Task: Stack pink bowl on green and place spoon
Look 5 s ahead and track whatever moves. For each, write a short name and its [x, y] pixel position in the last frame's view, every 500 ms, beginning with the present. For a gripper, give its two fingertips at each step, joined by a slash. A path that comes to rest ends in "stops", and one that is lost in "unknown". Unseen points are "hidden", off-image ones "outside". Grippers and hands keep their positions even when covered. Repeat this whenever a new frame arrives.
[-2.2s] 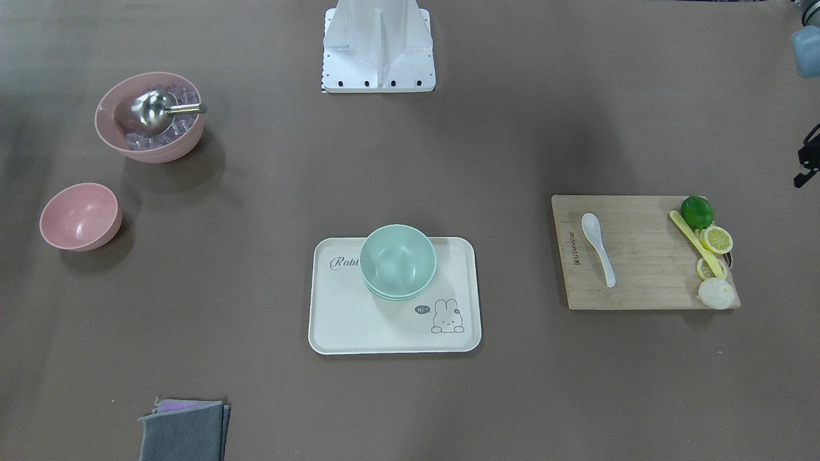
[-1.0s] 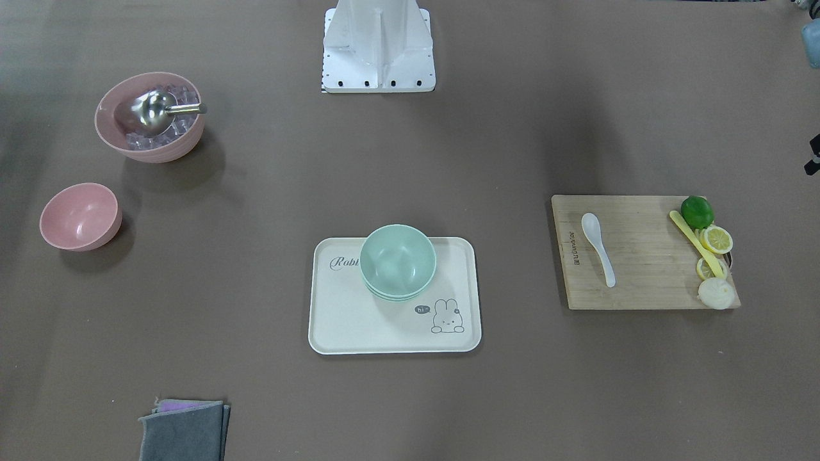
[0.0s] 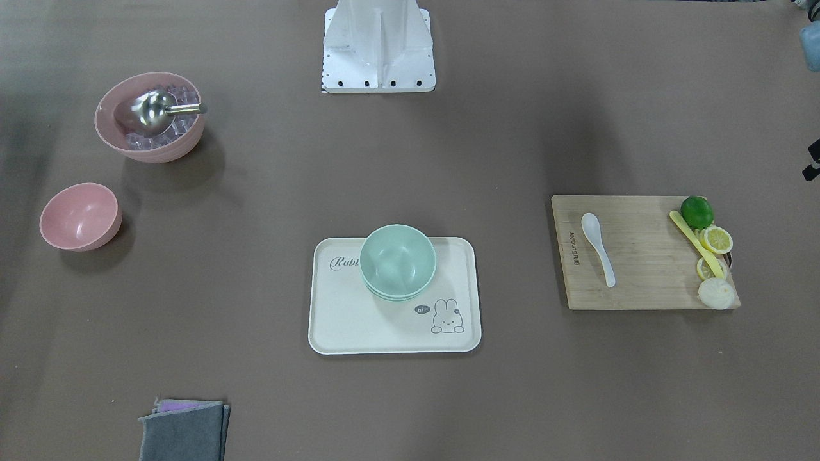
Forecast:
small pink bowl: [81, 216] [81, 216] [81, 216] [84, 216] [96, 214] [139, 216] [251, 227] [364, 239] [397, 244] [404, 249] [402, 252]
robot's left gripper: outside/[808, 178] outside/[808, 181] outside/[808, 183] outside/[808, 184] outside/[785, 195] [785, 212]/[739, 210] [712, 227]/[669, 227] [701, 233]/[658, 234] [671, 237]/[629, 240] [639, 245]/[598, 249] [619, 256]/[584, 259]
robot's right gripper: outside outside [49, 222]/[3, 234] [62, 224]/[30, 232] [65, 225]/[63, 226] [92, 240]/[90, 240] [238, 254]/[235, 255] [345, 255]/[342, 255] [367, 260]/[365, 261] [376, 260]/[361, 263] [357, 263]/[305, 271]

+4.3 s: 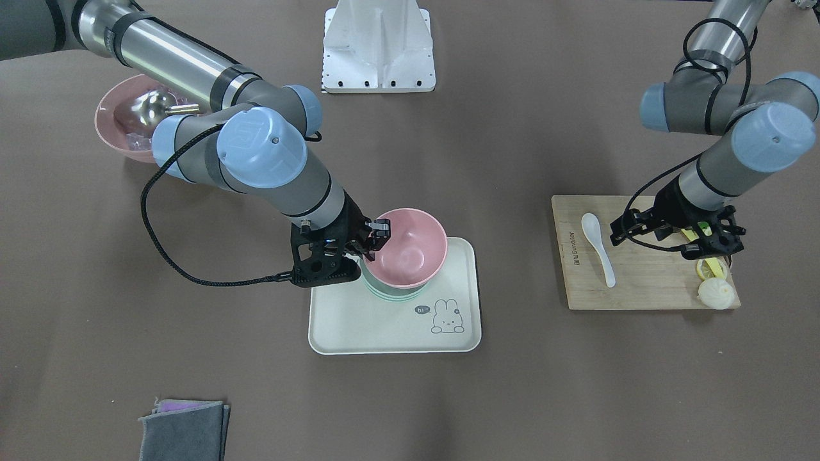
white spoon: [597, 246] [596, 246] [595, 247] [553, 246] [471, 245] [413, 249] [409, 268] stops
robot's left gripper: [653, 239]/[612, 243] [626, 253]/[586, 257] [605, 259]/[590, 261] [574, 264]/[567, 265] [469, 255]/[461, 256] [408, 260]/[400, 260] [414, 263]/[389, 262] [562, 257]/[518, 252] [727, 227]/[680, 216] outside/[780, 197] outside/[807, 191]
robot's right gripper: [371, 260]/[367, 260] [372, 264]/[335, 271] [338, 261]/[286, 270] [272, 264]/[220, 276] [158, 279]/[108, 294] [51, 288]/[0, 303] [24, 287]/outside outside outside outside outside

